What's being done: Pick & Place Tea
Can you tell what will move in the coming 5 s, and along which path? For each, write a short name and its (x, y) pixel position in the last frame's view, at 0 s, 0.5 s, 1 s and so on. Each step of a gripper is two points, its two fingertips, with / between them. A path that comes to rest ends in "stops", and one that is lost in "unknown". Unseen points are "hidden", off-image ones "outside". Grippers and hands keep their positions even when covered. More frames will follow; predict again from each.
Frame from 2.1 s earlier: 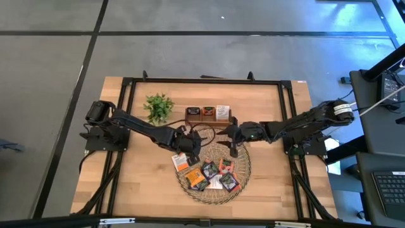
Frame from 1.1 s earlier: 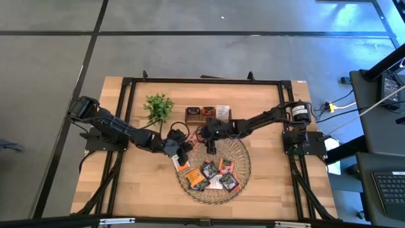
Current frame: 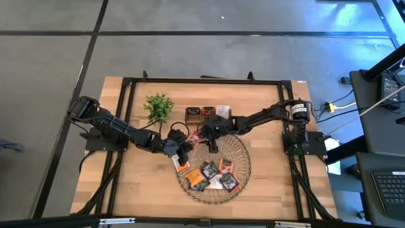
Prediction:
red tea packet: (195, 138) (195, 138) (195, 139) (195, 139) (194, 139) (194, 139) (195, 139) (195, 139) (195, 139) (195, 139) (200, 145)
robot's left gripper: (192, 146)/(194, 149) (192, 146)/(194, 149) (192, 147)/(194, 150) (189, 148)/(190, 151) (189, 144)/(188, 147) (188, 141)/(187, 144) (188, 140)/(187, 143) (190, 139)/(189, 142) stops

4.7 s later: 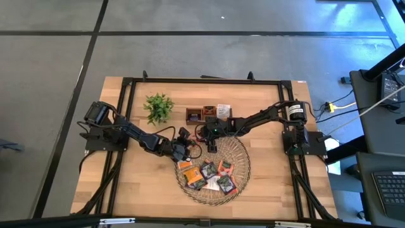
red tea packet: (195, 139) (203, 149) (211, 159) (220, 169) (222, 177) (223, 178) (224, 177) stops
robot's left gripper: (191, 143)/(191, 143) (192, 142)/(192, 142) (202, 147)/(202, 147) (215, 168)/(215, 168) (216, 176)/(216, 176) (216, 176)/(216, 176) (217, 174)/(217, 174) (217, 174)/(217, 174) (217, 173)/(217, 173) (217, 171)/(216, 171) (209, 168)/(208, 168)
robot's right gripper: (201, 143)/(201, 136) (201, 140)/(200, 133) (217, 142)/(215, 135) (234, 165)/(228, 160) (223, 166)/(218, 160) (223, 171)/(218, 165) (225, 175)/(220, 170) (223, 174)/(221, 172) (222, 173)/(222, 173) (223, 173)/(223, 173) (226, 174)/(226, 174)

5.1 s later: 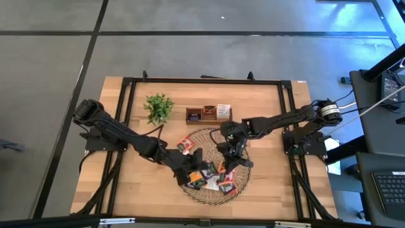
red tea packet: (227, 175) (232, 157) (230, 139) (221, 140) (213, 139) (211, 141) (211, 141) (214, 137) (210, 115) (211, 110) (211, 110)
robot's left gripper: (209, 167)/(209, 167) (209, 150)/(209, 151) (211, 132)/(211, 132) (212, 133)/(213, 138) (213, 135)/(213, 142) (211, 140)/(211, 145) (211, 142)/(211, 142) (211, 138)/(211, 138) (208, 112)/(208, 112) (210, 106)/(210, 107) (208, 107)/(208, 107)
robot's right gripper: (226, 174)/(226, 174) (233, 156)/(233, 156) (233, 138)/(233, 138) (224, 139)/(224, 139) (216, 138)/(216, 138) (215, 139)/(215, 139) (216, 140)/(216, 139) (225, 143)/(224, 136) (235, 141)/(234, 133) (233, 144)/(232, 136) (232, 144)/(231, 137)

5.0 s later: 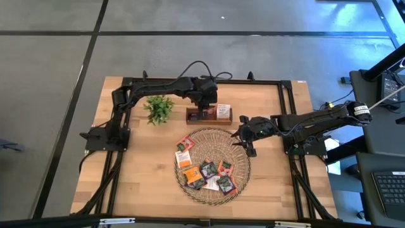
robot's left gripper: (208, 107)/(208, 107) (208, 108)/(208, 108) (208, 105)/(208, 107) (205, 97)/(206, 101) (201, 122)/(201, 126) (196, 129)/(196, 133) (198, 126)/(198, 130) (197, 122)/(198, 126) (196, 112)/(196, 116) (197, 121)/(198, 124) (196, 117)/(197, 120)

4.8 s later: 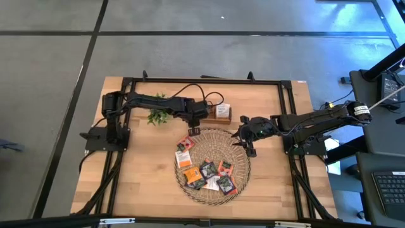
robot's left gripper: (197, 119)/(198, 122) (196, 113)/(196, 116) (199, 103)/(200, 106) (197, 97)/(198, 101) (199, 98)/(200, 101) (219, 142)/(219, 146) (223, 163)/(223, 167) (222, 175)/(221, 179) stops
robot's right gripper: (233, 145)/(232, 138) (233, 145)/(232, 138) (233, 145)/(232, 138) (233, 145)/(232, 138) (233, 145)/(232, 138) (232, 145)/(231, 138) (231, 157)/(231, 151) (228, 163)/(227, 158) (230, 168)/(230, 163) stops

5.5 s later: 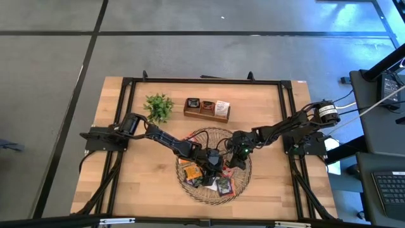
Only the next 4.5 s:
red tea packet: (227, 170) (227, 170) (227, 170) (227, 170) (225, 170) (225, 166) (223, 136) (214, 106) (207, 104) (208, 106)
robot's left gripper: (221, 173)/(220, 176) (221, 173)/(220, 177) (221, 173)/(220, 176) (221, 173)/(220, 176) (221, 173)/(221, 177) (219, 168)/(217, 171) (210, 150)/(209, 154) (204, 145)/(203, 149) (193, 142)/(193, 146) (193, 144)/(192, 147)
robot's right gripper: (229, 168)/(229, 166) (229, 169)/(230, 167) (230, 169)/(230, 167) (230, 169)/(230, 168) (229, 168)/(229, 168) (230, 165)/(230, 165) (230, 139)/(230, 139) (220, 105)/(220, 105) (211, 104)/(211, 104) (214, 102)/(214, 102)

